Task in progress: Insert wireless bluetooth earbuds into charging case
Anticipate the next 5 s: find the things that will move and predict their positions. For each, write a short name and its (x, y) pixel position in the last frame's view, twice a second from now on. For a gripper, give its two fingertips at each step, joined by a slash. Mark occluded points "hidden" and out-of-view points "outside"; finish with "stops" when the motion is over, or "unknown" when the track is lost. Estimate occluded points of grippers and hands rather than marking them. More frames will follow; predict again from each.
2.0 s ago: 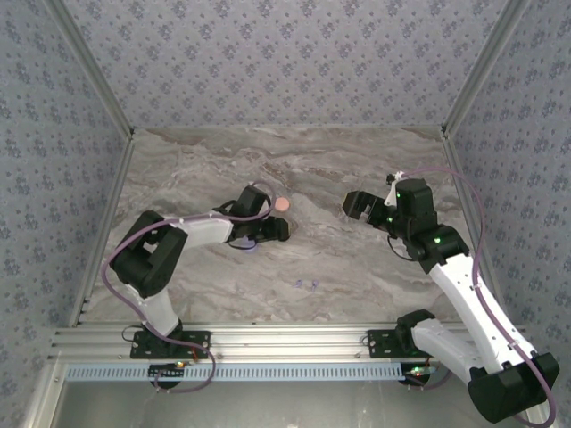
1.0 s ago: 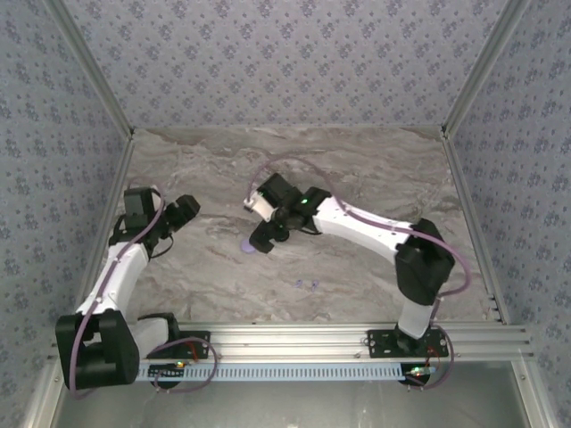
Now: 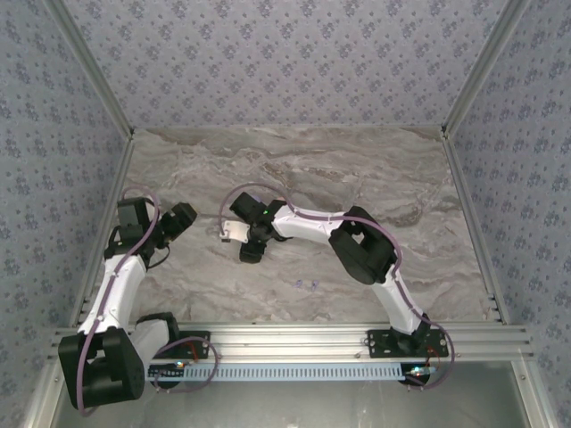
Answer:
robot's left gripper: (175, 227)/(192, 212) (183, 225)/(198, 212) (223, 208)/(232, 203) (247, 204)/(252, 203) (248, 201)/(252, 200) (251, 199)/(254, 198) (251, 200)/(253, 199) (248, 198)/(250, 200) (251, 204)/(254, 208) stops
robot's right gripper: (247, 257)/(249, 238) (251, 246)/(254, 232) (252, 203)/(257, 187) (250, 206)/(254, 189) (249, 208)/(253, 191) (249, 209)/(253, 191) (249, 208)/(254, 189) (264, 214)/(276, 181) (262, 208)/(273, 175) (259, 202)/(269, 172) (263, 195)/(274, 166)

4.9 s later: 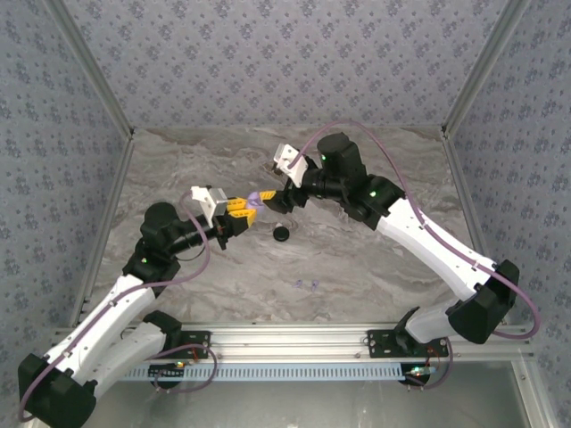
purple round charging case: (255, 203) (255, 205) (255, 206) (249, 208) (244, 213) stops
robot's left gripper: (252, 205)/(254, 209) (252, 206)/(255, 210) (251, 208)/(253, 212) (245, 211)/(247, 215) (240, 217)/(243, 222) stops
robot's right gripper: (262, 194)/(274, 165) (261, 194)/(273, 166) (276, 189)/(292, 165) (306, 258)/(328, 252) (298, 276)/(312, 273) (295, 281)/(304, 279) (295, 284)/(302, 283) (290, 281)/(296, 279) (280, 273)/(289, 270) (284, 281)/(293, 277) (287, 285)/(295, 282)

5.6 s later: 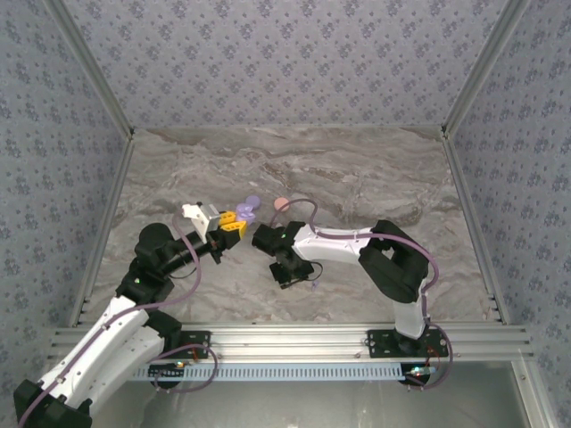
purple round charging case: (244, 214) (244, 214) (244, 214) (244, 214) (244, 214) (244, 214) (246, 213) (256, 210) (266, 207) (269, 205) (269, 204)
robot's left gripper: (241, 217)/(244, 221) (241, 217)/(244, 221) (241, 218)/(244, 221) (241, 218)/(244, 221) (241, 218)/(244, 221) (241, 218)/(244, 221) (241, 218)/(244, 221) (247, 214)/(250, 217) (268, 208)/(271, 212) stops
robot's right gripper: (288, 285)/(296, 281) (288, 285)/(296, 281) (285, 282)/(293, 278) (283, 280)/(292, 276) (285, 282)/(293, 279) (286, 286)/(293, 282) (287, 283)/(293, 280) (297, 215)/(303, 214) (271, 203)/(276, 201) stops

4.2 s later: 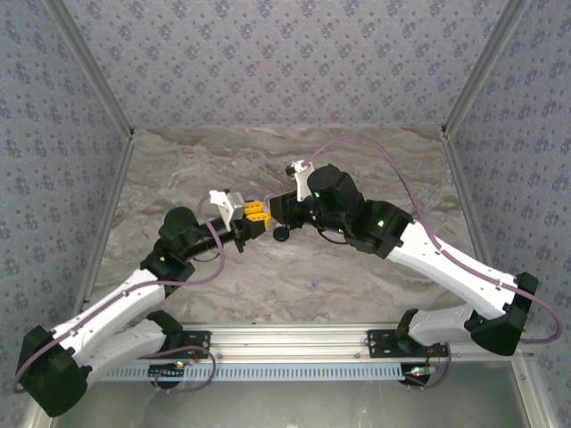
robot's left gripper: (270, 208)/(272, 212) (270, 208)/(273, 213) (269, 207)/(272, 211) (269, 205)/(271, 209) (269, 203)/(272, 207) (270, 202)/(273, 206) (269, 200)/(272, 204) (269, 199)/(271, 203) (265, 203)/(268, 207) (255, 206)/(258, 210) (256, 208)/(259, 212)
robot's right gripper: (270, 203)/(276, 200) (271, 199)/(277, 197) (271, 201)/(277, 199) (270, 198)/(275, 196) (268, 193)/(274, 191) (268, 192)/(274, 190) (267, 192)/(273, 190) (266, 193)/(279, 189) (305, 196)/(323, 194) (323, 271)/(338, 271) (311, 283)/(325, 283)

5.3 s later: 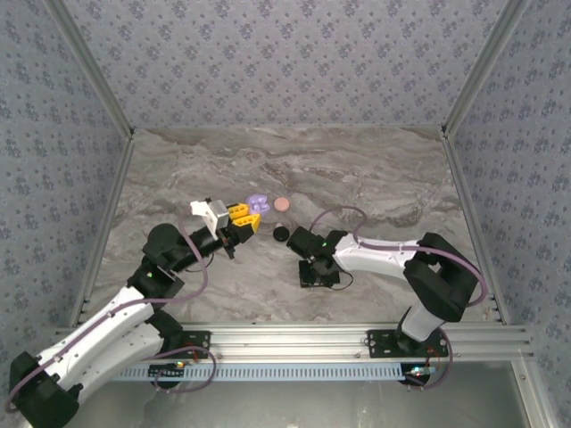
small purple earbud: (255, 207) (259, 207) (263, 208) (266, 208) (267, 207) (267, 207) (267, 206) (267, 206) hidden hidden hidden
robot's left gripper: (255, 209)/(258, 214) (254, 210)/(257, 214) (259, 210)/(262, 214) (267, 210)/(269, 214) (267, 208)/(269, 212) stops
robot's right gripper: (307, 285)/(318, 284) (310, 285)/(317, 284) (304, 241)/(310, 240) (289, 198)/(296, 196) (277, 197)/(283, 195) (273, 199)/(279, 197) (270, 201)/(279, 198) (282, 190)/(302, 184) (262, 201)/(278, 194) (261, 201)/(272, 193) (277, 202)/(297, 193)

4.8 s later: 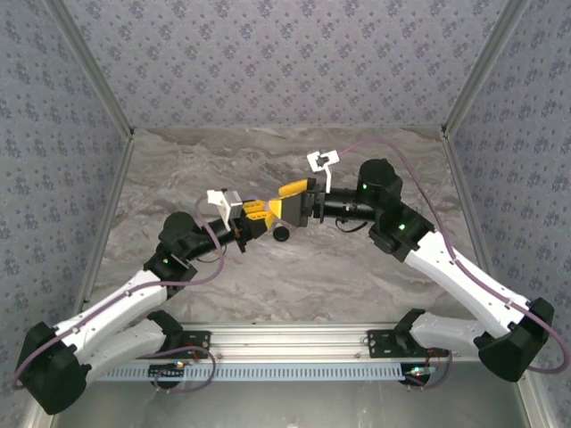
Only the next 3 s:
purple round charging case: (269, 209) (265, 201) (262, 212) (258, 223) (255, 235) stops
robot's left gripper: (271, 206)/(273, 210) (261, 202)/(264, 203) (247, 219)/(251, 219) (254, 231)/(258, 230) (247, 233)/(260, 229) (199, 208)/(225, 202) (153, 220)/(185, 212)
robot's right gripper: (271, 204)/(281, 193) (329, 208)/(361, 210) (353, 232)/(382, 245) (354, 232)/(382, 245) (362, 229)/(389, 243) (397, 210)/(426, 225) (389, 220)/(420, 226)

